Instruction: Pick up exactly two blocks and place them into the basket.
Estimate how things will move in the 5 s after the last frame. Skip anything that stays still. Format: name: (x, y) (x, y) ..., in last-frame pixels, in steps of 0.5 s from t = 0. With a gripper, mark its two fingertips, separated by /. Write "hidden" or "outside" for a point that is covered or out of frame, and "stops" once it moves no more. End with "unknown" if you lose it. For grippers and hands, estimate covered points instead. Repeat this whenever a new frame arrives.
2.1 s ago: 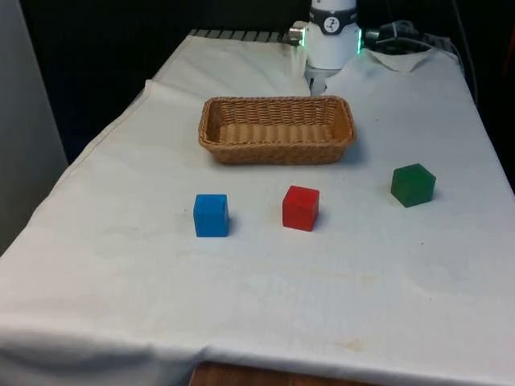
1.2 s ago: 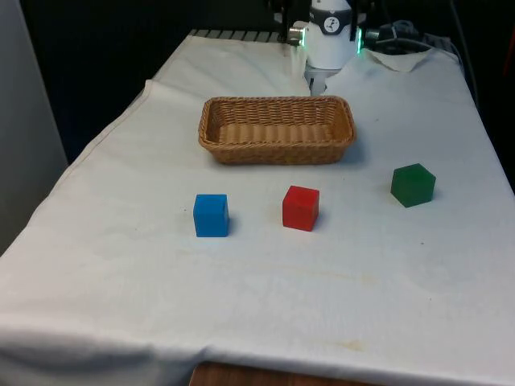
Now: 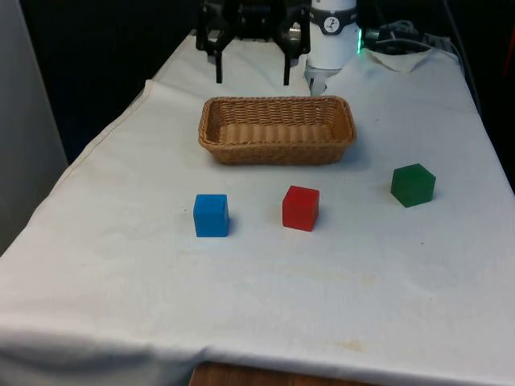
blue block: (211, 216) (211, 216) (211, 216) (211, 216) (211, 216) (212, 216) (212, 210) (209, 198) (209, 164) (212, 126) (214, 92)
black two-finger gripper: (219, 84)/(286, 86) (202, 116)/(267, 119) (185, 149)/(249, 151) (176, 180)/(238, 183) (182, 203)/(237, 205) (190, 213)/(233, 216) (194, 214)/(230, 217) (192, 202)/(229, 203) (191, 169)/(228, 170) (195, 131)/(232, 130) (196, 96)/(233, 96)

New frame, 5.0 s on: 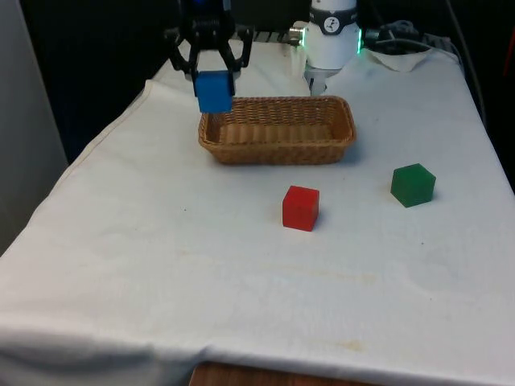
blue block: (214, 92) (216, 72) (227, 80) (244, 94) (253, 106) (252, 114) (250, 122) stops
black two-finger gripper: (196, 96)/(233, 96) (198, 77)/(234, 76) (211, 84)/(245, 84) (228, 99)/(259, 98) (239, 109)/(270, 107) (237, 110)/(275, 109) (236, 112)/(281, 111) (247, 106)/(297, 104) (277, 88)/(328, 83) (307, 83)/(360, 76) (334, 87)/(389, 80)

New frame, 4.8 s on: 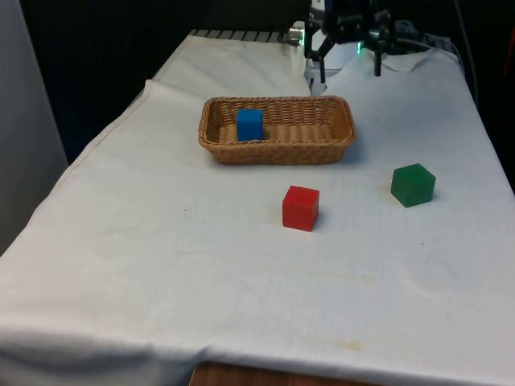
green block: (413, 185) (413, 185) (413, 185) (413, 185) (413, 185) (414, 185) (419, 186) (422, 186) (414, 168) (399, 134) (382, 110)
black two-finger gripper: (323, 84)/(377, 76) (346, 91)/(403, 84) (370, 99)/(428, 91) (385, 120)/(444, 114) (391, 152)/(450, 148) (396, 175)/(451, 175) (402, 179)/(445, 186) (406, 177)/(441, 189) (399, 157)/(432, 171) (385, 124)/(417, 138) (368, 100)/(400, 114)

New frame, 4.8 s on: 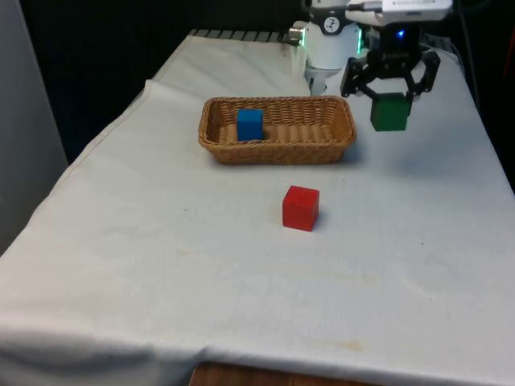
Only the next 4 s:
green block: (389, 112) (367, 107) (346, 103) (325, 105) (311, 120) (302, 130) (300, 130) (307, 132) (307, 132)
black two-finger gripper: (376, 101)/(407, 116) (354, 97)/(384, 111) (331, 92)/(361, 105) (312, 94)/(340, 108) (298, 111)/(326, 124) (287, 126)/(323, 132) (282, 121)/(330, 122) (288, 106)/(340, 104) (295, 91)/(349, 89)

